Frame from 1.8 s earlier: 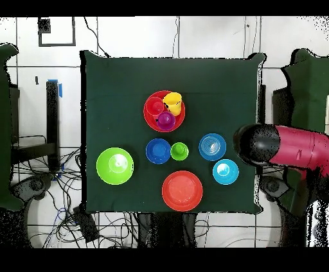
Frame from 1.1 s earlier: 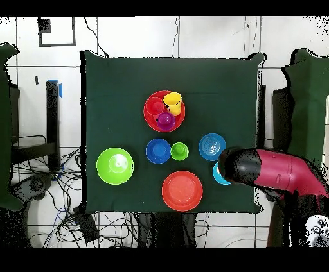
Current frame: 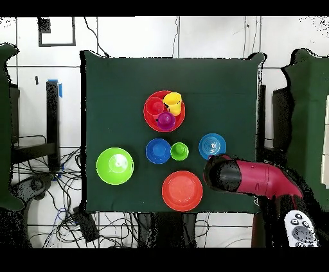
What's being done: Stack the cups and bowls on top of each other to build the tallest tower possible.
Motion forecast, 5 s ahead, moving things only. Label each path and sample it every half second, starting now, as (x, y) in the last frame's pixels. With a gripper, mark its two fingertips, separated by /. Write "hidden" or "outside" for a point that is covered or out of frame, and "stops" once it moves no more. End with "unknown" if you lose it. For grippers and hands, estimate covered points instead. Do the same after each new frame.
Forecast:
gripper: (221, 159)/(232, 160) (214, 160)/(224, 161) (210, 163)/(220, 164) (207, 166)/(217, 167) (208, 167)/(217, 168) (216, 164)/(226, 165) (221, 163)/(231, 164) (221, 162)/(231, 163) (218, 160)/(228, 162) (213, 162)/(223, 164) (213, 163)/(222, 164)

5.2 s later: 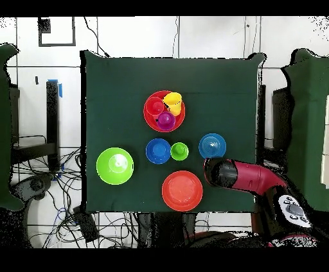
light blue bowl: hidden hidden (226, 172) (226, 172) (226, 172) (225, 172) (223, 173) (222, 173) (222, 173) (227, 166) (239, 152)
gripper: (213, 163)/(222, 164) (214, 163)/(224, 165) (213, 165)/(222, 167) (205, 169)/(215, 171) (204, 170)/(213, 171) (203, 169)/(212, 171) (206, 171)/(210, 172) (209, 171)/(209, 171) (210, 171)/(210, 171) (212, 163)/(212, 163) (226, 151)/(226, 151)

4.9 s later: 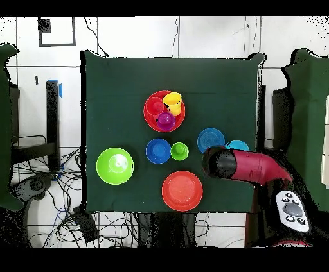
light blue bowl: (236, 153) (248, 144) (247, 125) (234, 109) (219, 97) hidden (204, 83) (204, 69) (196, 62) (180, 62) (168, 57)
gripper: (223, 153)/(223, 153) (234, 143)/(234, 143) (232, 126)/(232, 126) (217, 108)/(217, 108) (203, 95)/(203, 95) (189, 95)/(189, 95) (187, 91)/(187, 91) (187, 72)/(187, 72) (177, 68)/(177, 68) (161, 68)/(161, 68) (151, 65)/(151, 65)

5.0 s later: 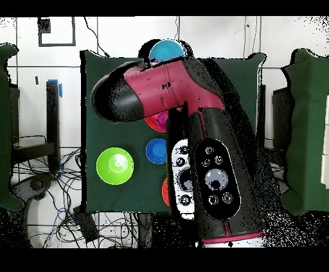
light blue bowl: (167, 57) (168, 55) (171, 53) (174, 55) (176, 55) (177, 55) (181, 55) (184, 54) (180, 55) hidden hidden
gripper: (149, 64)/(149, 64) (151, 63)/(151, 63) (156, 61)/(156, 61) (159, 63)/(159, 63) (160, 63)/(160, 63) (161, 63)/(161, 63) (166, 62)/(166, 62) (168, 61)/(168, 61) (161, 67)/(161, 67) (155, 79)/(155, 79) (156, 80)/(156, 80)

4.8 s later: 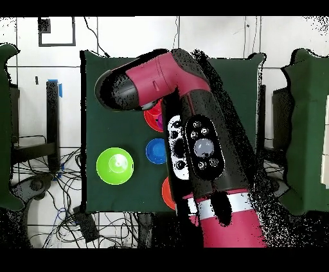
gripper: (155, 81)/(155, 81) (156, 77)/(156, 77) (160, 73)/(160, 73) (166, 75)/(166, 75) (168, 77)/(168, 77) stops

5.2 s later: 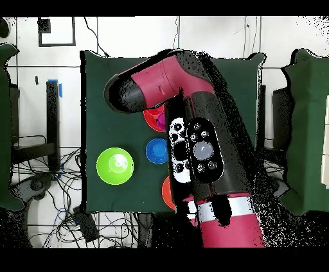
gripper: (163, 73)/(163, 73) (162, 67)/(162, 67) (162, 67)/(162, 67) (161, 67)/(161, 67) (161, 69)/(161, 69) (165, 84)/(165, 84) (167, 89)/(167, 89) (167, 89)/(167, 89) (166, 90)/(166, 90) (163, 86)/(163, 86) (161, 81)/(161, 81)

